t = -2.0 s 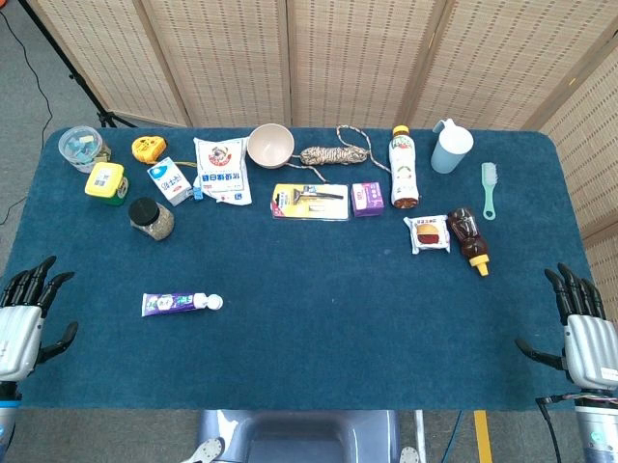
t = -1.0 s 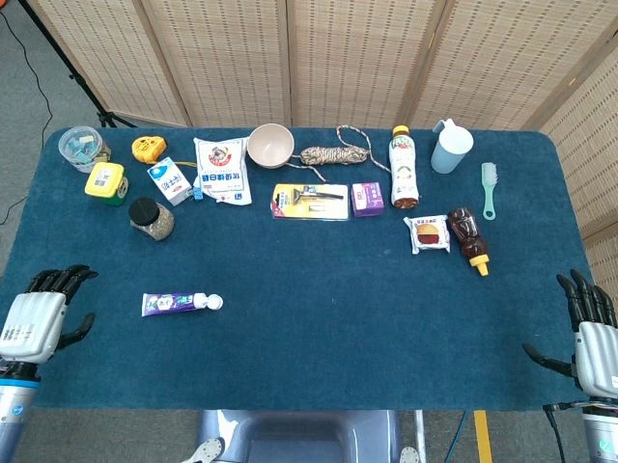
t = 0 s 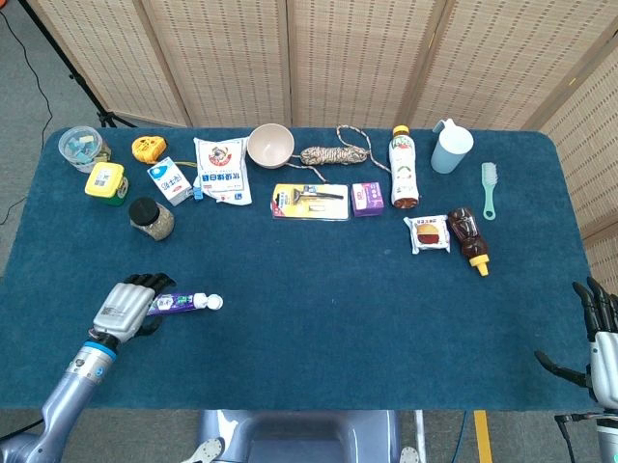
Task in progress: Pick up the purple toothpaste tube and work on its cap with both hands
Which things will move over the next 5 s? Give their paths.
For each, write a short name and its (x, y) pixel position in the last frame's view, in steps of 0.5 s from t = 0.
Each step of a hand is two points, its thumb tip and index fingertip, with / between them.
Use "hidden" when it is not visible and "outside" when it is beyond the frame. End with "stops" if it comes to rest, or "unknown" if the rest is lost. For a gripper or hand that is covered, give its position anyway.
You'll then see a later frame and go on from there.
purple toothpaste tube: (180, 304) (180, 304) (180, 303) (180, 302) (182, 307) (187, 305) (202, 299) (231, 301) (268, 307) (297, 309) (317, 306)
left robot hand: (159, 318)/(174, 284) (175, 317)/(188, 287) (177, 315)/(189, 290) (179, 312)/(189, 290) (181, 315)/(188, 297) (186, 313)/(194, 295) (199, 307)/(212, 289) (229, 307)/(245, 290) (265, 313)/(284, 296) (294, 315)/(312, 298) (315, 312)/(332, 293)
right robot hand: (536, 352)/(574, 284) (541, 353)/(581, 285) (546, 356)/(588, 288) (548, 358)/(591, 289) (551, 360)/(597, 292) (543, 357)/(586, 289) (520, 351)/(555, 279) (485, 345)/(511, 270) (449, 345)/(467, 268) (421, 341)/(435, 266) (397, 333)/(408, 259)

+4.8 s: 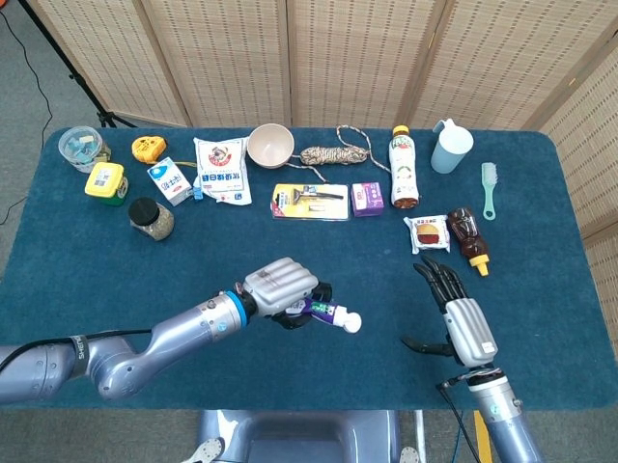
purple toothpaste tube: (313, 309) (323, 301) (331, 299) (337, 297) (337, 297) (335, 298) (330, 301) (329, 304) (314, 297) (298, 289) (295, 284)
left robot hand: (310, 315)/(328, 297) (322, 307)/(337, 287) (331, 304)/(344, 285) (339, 302)/(350, 284) (338, 303)/(350, 284) (336, 303)/(347, 284) (332, 307)/(343, 288) (331, 311)/(343, 291) (317, 304)/(330, 284) (301, 294)/(315, 276) (297, 289)/(312, 271)
right robot hand: (403, 339)/(414, 264) (388, 325)/(398, 252) (378, 319)/(390, 245) (370, 313)/(384, 239) (370, 310)/(386, 236) (372, 307)/(388, 232) (375, 306)/(390, 229) (374, 303)/(390, 228) (383, 305)/(400, 231) (393, 306)/(411, 234) (406, 294)/(425, 230)

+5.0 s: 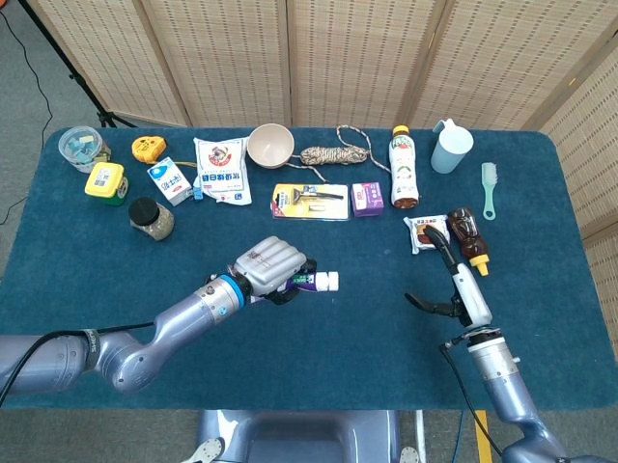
purple toothpaste tube: (295, 284) (302, 287) (316, 288) (330, 289) (345, 291) (352, 293) (358, 293) (362, 294) stops
left robot hand: (297, 289)/(312, 271) (304, 292)/(320, 275) (318, 294)/(333, 277) (330, 297)/(347, 278) (344, 301)/(360, 281) (352, 303)/(369, 283) (357, 302)/(374, 283) (361, 304)/(377, 284) (364, 304)/(381, 284) stops
right robot hand: (406, 294)/(425, 230) (440, 255)/(432, 222) (425, 240)/(424, 218) (413, 241)/(409, 219) (407, 242)/(402, 220) (401, 241)/(395, 217) (401, 244)/(395, 215) (398, 243)/(393, 217) (396, 242)/(390, 218) stops

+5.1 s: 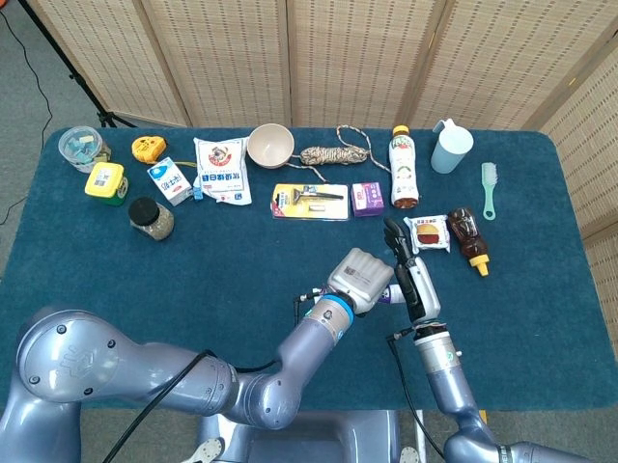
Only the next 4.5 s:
purple toothpaste tube: (365, 293) (363, 290) (345, 283) (312, 287) (290, 293) (333, 292) stops
left robot hand: (369, 303)/(385, 283) (367, 301)/(383, 280) (349, 293)/(365, 273) (318, 295)/(333, 276) (296, 301)/(311, 284) (286, 301)/(317, 262) (233, 275)/(261, 228) (129, 292)/(150, 246) (57, 312)/(74, 268) (42, 327)/(60, 284)
right robot hand: (394, 241)/(385, 218) (397, 240)/(390, 219) (408, 239)/(403, 218) (422, 239)/(416, 218) (436, 237)/(430, 216) (445, 234)/(443, 214) (432, 274)/(451, 216) (462, 293)/(484, 228) (500, 316)/(525, 248) (529, 334)/(558, 266)

